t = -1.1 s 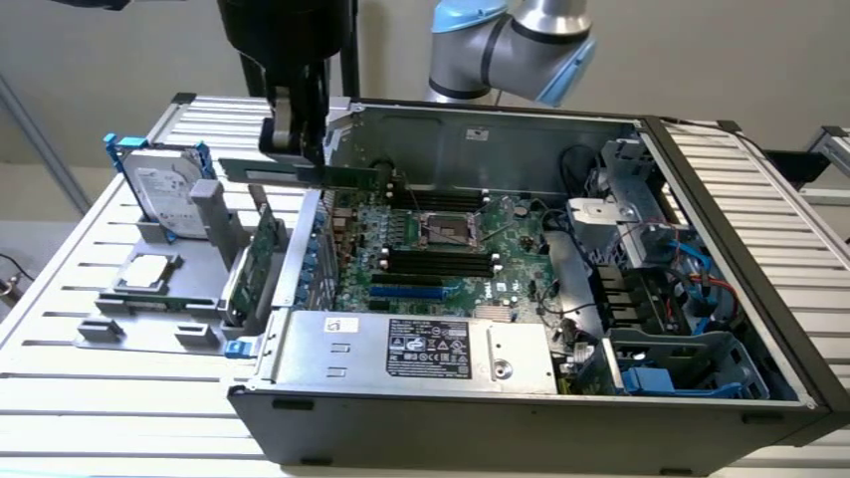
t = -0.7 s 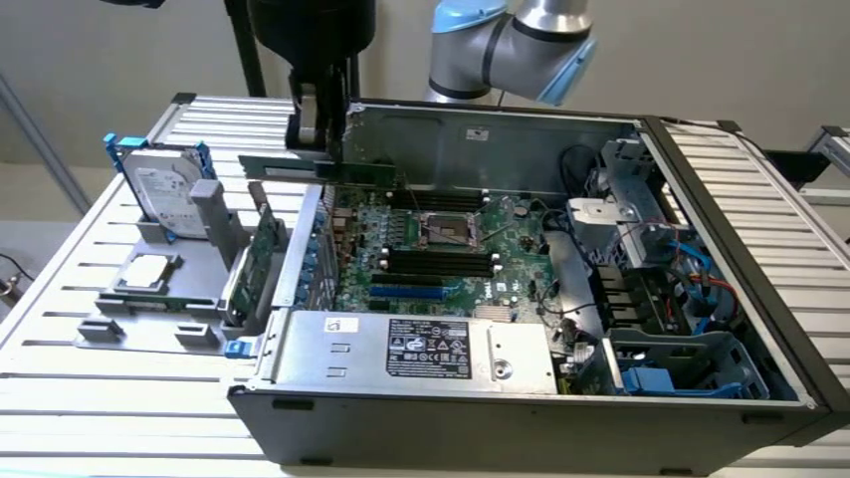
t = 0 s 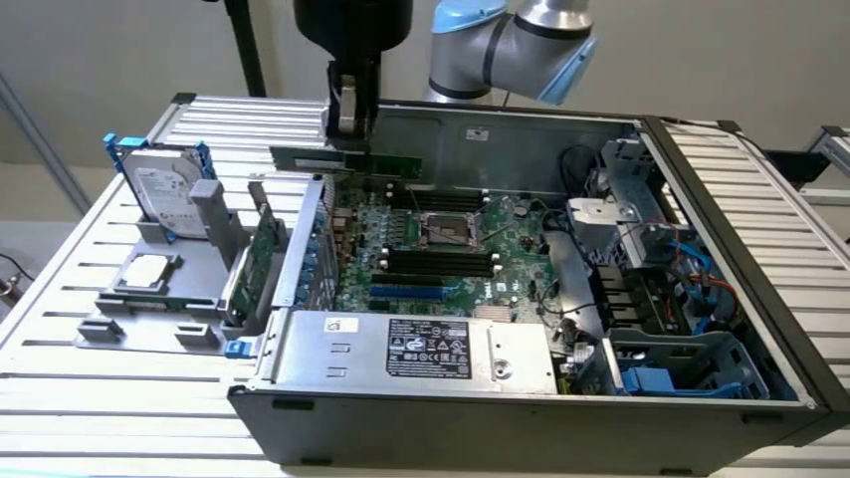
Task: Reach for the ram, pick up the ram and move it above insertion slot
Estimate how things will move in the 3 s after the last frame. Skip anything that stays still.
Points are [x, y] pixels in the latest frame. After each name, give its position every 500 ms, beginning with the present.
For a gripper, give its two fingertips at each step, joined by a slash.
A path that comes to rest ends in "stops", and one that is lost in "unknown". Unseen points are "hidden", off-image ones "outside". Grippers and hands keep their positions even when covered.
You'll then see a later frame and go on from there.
green RAM stick: [347, 162] [367, 158] [386, 155] [402, 155] [417, 155] [433, 155] [442, 155]
gripper: [366, 162]/[366, 165] [386, 157]/[386, 160] [407, 155]/[407, 157] [427, 155]/[427, 158] [444, 157]/[444, 160] [457, 157]/[457, 160] [460, 155]/[460, 157]

